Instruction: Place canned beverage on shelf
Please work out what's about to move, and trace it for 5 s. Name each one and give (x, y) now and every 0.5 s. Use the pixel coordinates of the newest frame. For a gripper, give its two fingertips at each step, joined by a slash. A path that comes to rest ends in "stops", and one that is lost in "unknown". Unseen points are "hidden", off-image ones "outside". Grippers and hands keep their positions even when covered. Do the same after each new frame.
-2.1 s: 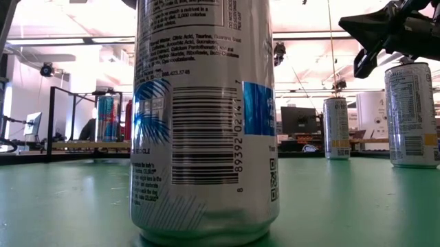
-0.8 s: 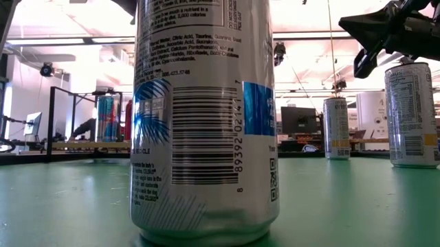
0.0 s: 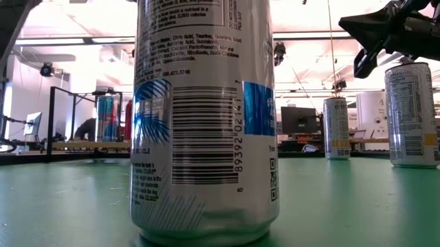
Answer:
robot's left gripper: (159, 85)/(171, 86) (166, 89)/(180, 91) (164, 90)/(179, 92) (161, 93)/(176, 96) (159, 92)/(175, 95) (155, 83)/(179, 86) (167, 55)/(189, 52) (172, 31)/(191, 25) (165, 44)/(182, 39) (163, 56)/(194, 45) (175, 68)/(209, 61)

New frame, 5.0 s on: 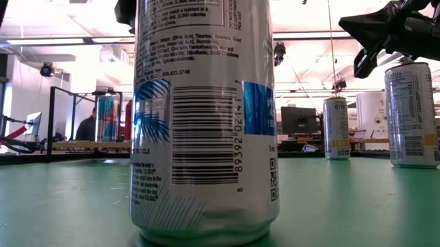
robot's left gripper: (175, 68)/(209, 61) (180, 88)/(219, 84) (176, 100)/(216, 95) (188, 100)/(212, 96) (200, 85)/(206, 84) (228, 73)/(215, 73) (243, 63)/(218, 60) (233, 73)/(209, 66) (230, 89)/(205, 83) (232, 95)/(208, 89) (234, 97)/(213, 90)

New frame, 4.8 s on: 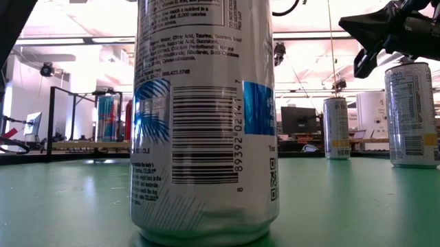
teal Red Bull can: hidden hidden hidden hidden hidden hidden hidden hidden hidden (142, 93) (122, 95)
robot's left gripper: (233, 97)/(210, 91) (236, 95)/(215, 85) (251, 65)/(241, 41) (230, 52)/(260, 28) (209, 72)/(249, 56) (194, 86)/(240, 74) (198, 96)/(246, 86) (203, 105)/(232, 101) (176, 86)/(199, 84) (146, 78)/(165, 78) (112, 81)/(130, 80)

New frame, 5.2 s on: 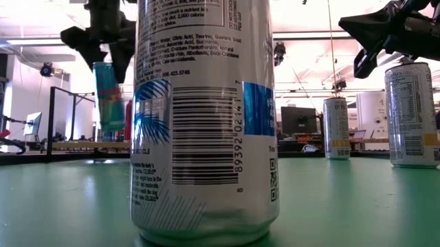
teal Red Bull can: (109, 96) (104, 93) (106, 94) (98, 101) (93, 112) stops
robot's left gripper: (103, 84)/(119, 84) (97, 82)/(112, 81) (99, 84)/(115, 84) (91, 91)/(108, 91) (85, 101)/(103, 102) (82, 105)/(101, 106) (82, 106)/(100, 106) (80, 105)/(99, 105) (84, 102)/(101, 102) (82, 105)/(100, 105) (81, 106)/(101, 106)

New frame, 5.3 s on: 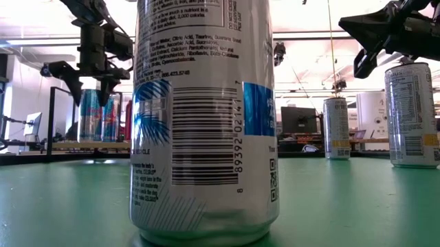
robot's left gripper: (79, 106)/(102, 107) (72, 104)/(104, 105) (70, 103)/(106, 106) (74, 104)/(102, 106) (81, 104)/(100, 106) (82, 105)/(101, 106) (80, 105)/(102, 106) (75, 104)/(102, 105) (81, 100)/(114, 98) (96, 91)/(134, 84) (111, 91)/(148, 75)

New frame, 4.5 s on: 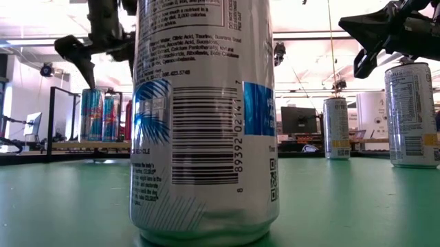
robot's left gripper: (96, 91)/(134, 84) (111, 91)/(148, 75) (134, 75)/(164, 54) (144, 24)/outside outside outside outside outside outside outside outside

